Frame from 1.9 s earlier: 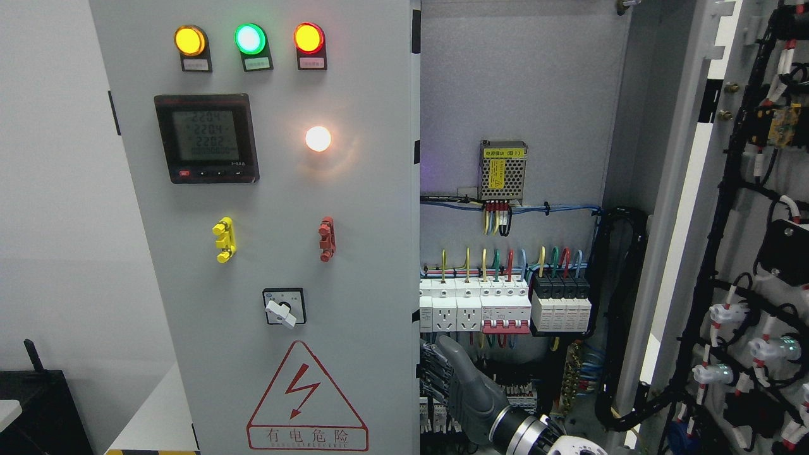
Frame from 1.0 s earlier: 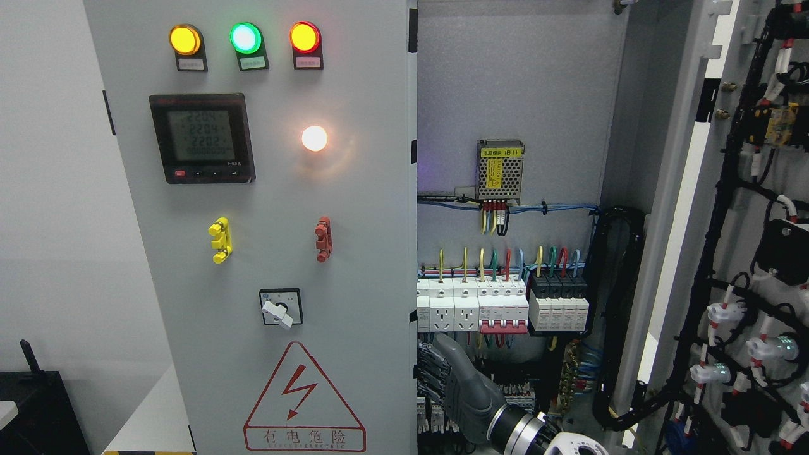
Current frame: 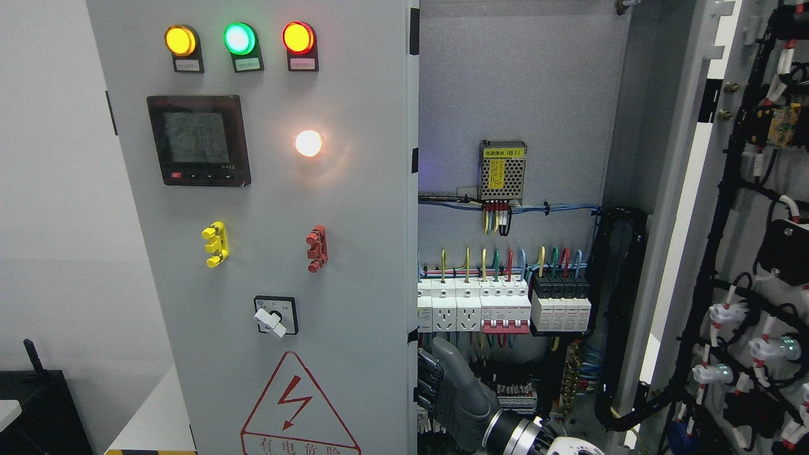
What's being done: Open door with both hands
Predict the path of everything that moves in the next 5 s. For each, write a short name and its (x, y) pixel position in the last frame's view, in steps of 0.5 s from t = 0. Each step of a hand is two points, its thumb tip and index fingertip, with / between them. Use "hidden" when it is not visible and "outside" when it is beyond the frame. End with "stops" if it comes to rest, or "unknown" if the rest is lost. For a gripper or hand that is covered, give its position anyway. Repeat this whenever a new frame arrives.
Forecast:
grey cabinet door with indicator lights and meter: (272, 222) (269, 224) (267, 225) (261, 226) (253, 227) (244, 227) (225, 227) (196, 227) (160, 227) (121, 227) (89, 227)
right robot hand: (436, 341)/(402, 348) (430, 349)/(398, 360) (425, 356)/(393, 369) (415, 369)/(383, 383) (401, 387)/(370, 401) (385, 407)/(354, 422) (364, 432)/(329, 445) outside outside outside outside

